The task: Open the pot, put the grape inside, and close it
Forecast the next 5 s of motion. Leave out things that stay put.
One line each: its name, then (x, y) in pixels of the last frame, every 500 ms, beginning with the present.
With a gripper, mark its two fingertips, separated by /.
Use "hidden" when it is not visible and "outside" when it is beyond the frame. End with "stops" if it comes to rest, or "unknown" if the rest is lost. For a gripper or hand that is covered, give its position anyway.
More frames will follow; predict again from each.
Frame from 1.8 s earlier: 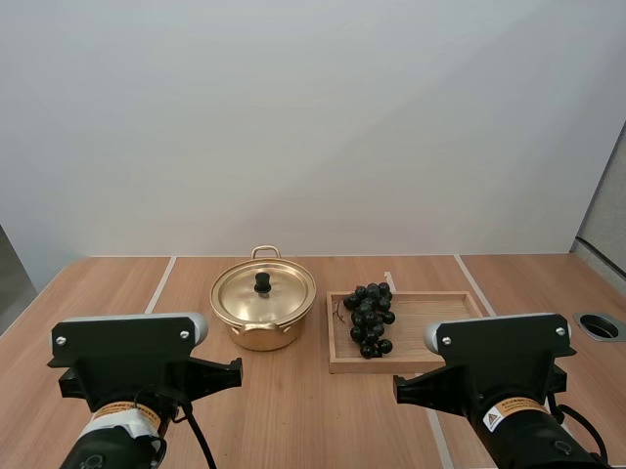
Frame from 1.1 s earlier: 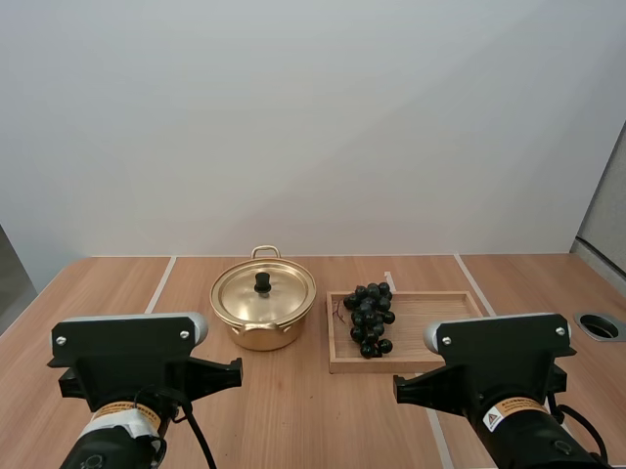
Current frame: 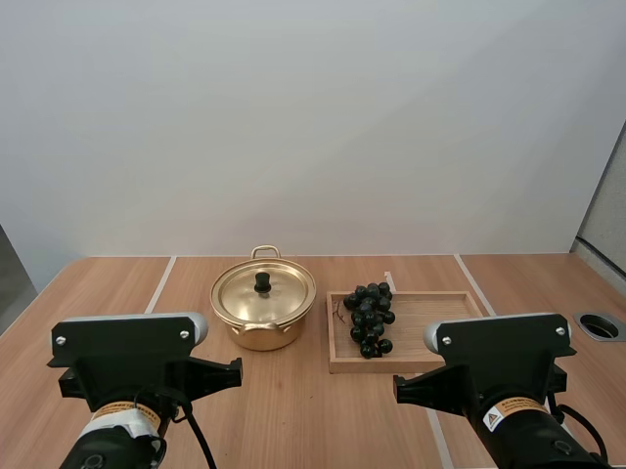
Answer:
robot's left gripper: (178, 336)/(178, 336) (178, 336)/(178, 336) (175, 301)/(175, 301) (136, 175)/(136, 175) (131, 83)/(131, 83) (157, 157)/(157, 157) (161, 158)/(161, 158) (149, 135)/(175, 152) (190, 159)/(234, 188) (235, 223)/(270, 243) (251, 251)/(284, 270)
robot's right gripper: (452, 349)/(452, 349) (450, 349)/(450, 349) (453, 336)/(453, 336) (487, 197)/(487, 197) (475, 99)/(475, 99) (445, 133)/(445, 133) (439, 148)/(440, 148) (428, 145)/(437, 142) (399, 149)/(450, 134) stops

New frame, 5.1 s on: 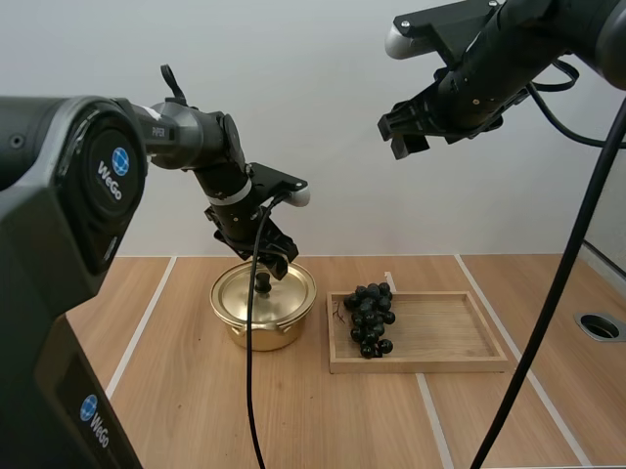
gold pot lid with black knob: (263, 291) (263, 291) (263, 291) (263, 291) (259, 219) (250, 130) (236, 60) (235, 52) stops
robot's left gripper: (251, 256)/(284, 274) (253, 270)/(284, 287) (252, 274)/(281, 289) (258, 279)/(271, 285) (256, 230)/(269, 237) (239, 109)/(256, 119) (219, 37)/(240, 50) (217, 30)/(239, 43) stops
robot's right gripper: (397, 148)/(448, 134) (397, 148)/(448, 134) (397, 148)/(448, 134) (397, 148)/(448, 134) (396, 151)/(447, 139) (383, 184)/(430, 177) (375, 210)/(418, 206) (347, 237)/(387, 235) (349, 259)/(388, 256) (350, 277)/(389, 274) (357, 279)/(396, 275)

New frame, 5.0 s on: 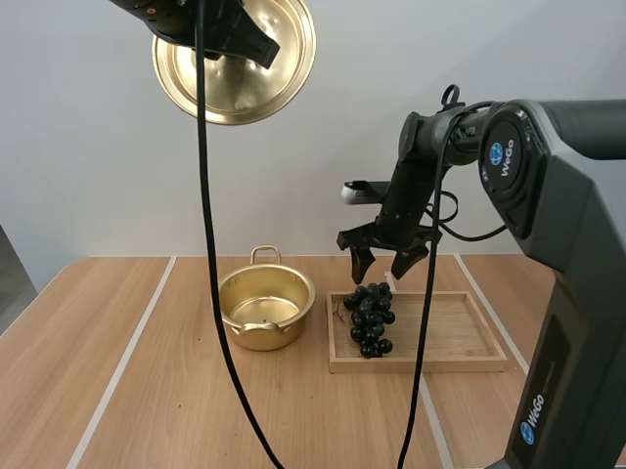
gold pot lid with black knob: (235, 50) (235, 50) (235, 50) (235, 50) (232, 41) (229, 33) (211, 15) (199, 2) hidden hidden hidden
bunch of dark grapes: (370, 318) (370, 318) (370, 318) (370, 318) (362, 303) (354, 288) (342, 236) (319, 209) (282, 234) (255, 258) (261, 283)
robot's left gripper: (217, 29)/(239, 42) (217, 29)/(239, 42) (216, 29)/(239, 42) (216, 28)/(239, 41) (216, 29)/(239, 41) (213, 18)/(235, 31) outside outside outside outside outside
robot's right gripper: (356, 278)/(395, 275) (357, 283)/(396, 280) (352, 303)/(390, 301) (345, 318)/(381, 314) (349, 317)/(376, 314) (340, 281)/(359, 280) (339, 230)/(358, 229) (300, 185)/(319, 185) (247, 210)/(266, 208) (245, 244)/(262, 242) (250, 270)/(267, 268)

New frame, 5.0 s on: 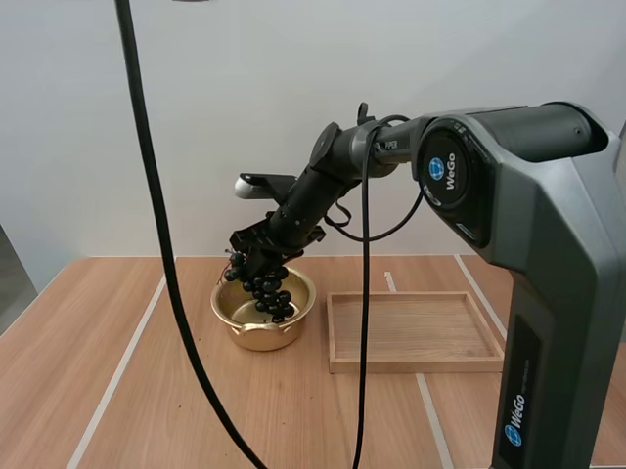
gold pot lid with black knob: hidden hidden hidden (192, 0) (192, 0) (191, 0) (190, 0) (190, 0) (185, 2) (209, 6) (231, 62)
bunch of dark grapes: (261, 283) (261, 294) (262, 297) (265, 301) (263, 300) stops
robot's left gripper: outside outside outside outside outside outside outside outside outside outside (216, 48)/(238, 58)
robot's right gripper: (250, 270)/(267, 268) (254, 292)/(271, 290) (257, 297)/(274, 295) (262, 305)/(278, 302) (262, 304)/(278, 302) (247, 312)/(281, 307) (246, 297)/(281, 290) (245, 268)/(281, 260) (265, 214)/(303, 201) (365, 175)/(405, 166) (440, 165)/(440, 165)

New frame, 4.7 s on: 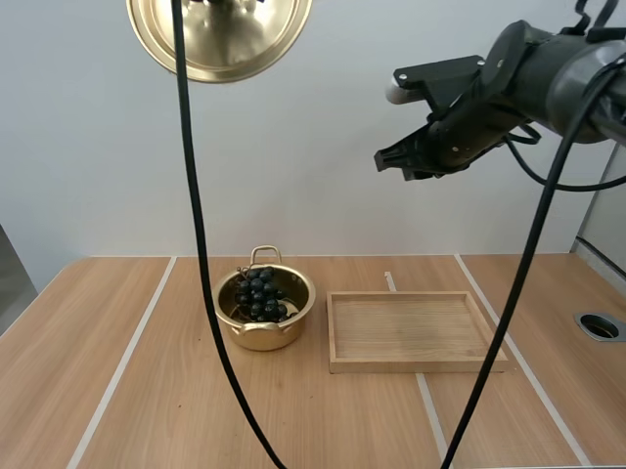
gold pot lid with black knob: (219, 8) (239, 98) (258, 189) (261, 236) (261, 265) (262, 281) (262, 284) stops
robot's left gripper: outside (227, 93)/(247, 101) (249, 179)/(265, 186) (254, 228)/(269, 234) (256, 257)/(270, 263) (257, 271)/(271, 277) (258, 274)/(271, 280) (256, 277)/(273, 285) (249, 269)/(285, 284) (250, 251)/(285, 267) (251, 267)/(285, 281)
robot's right gripper: (409, 170)/(428, 167) (442, 157)/(443, 157) stops

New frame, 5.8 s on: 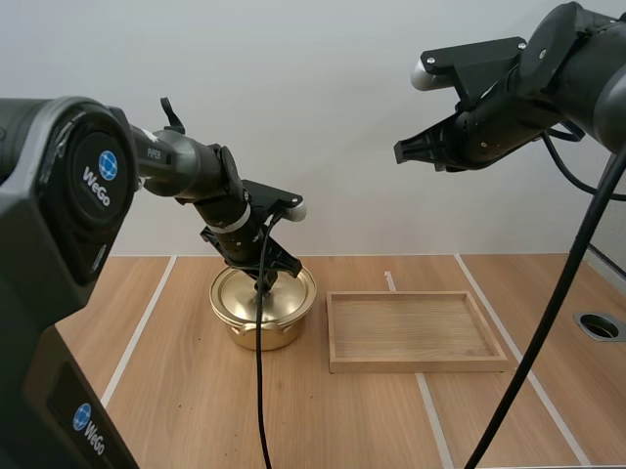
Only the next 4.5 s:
robot's left gripper: (261, 276)/(275, 282) (262, 276)/(275, 282) (250, 272)/(285, 287) (251, 236)/(288, 251) (262, 166)/(269, 169) (257, 149)/(257, 149) (171, 127)/(171, 127) (169, 214)/(169, 214) (178, 278)/(179, 278) (185, 315)/(185, 315)
robot's right gripper: (442, 160)/(442, 160) (441, 164)/(441, 164) (441, 164)/(441, 164) (441, 164)/(441, 164) (439, 165)/(439, 165) (424, 160)/(424, 160) (415, 173)/(415, 173) (420, 202)/(420, 202) (437, 271)/(437, 271) (438, 306)/(438, 306)

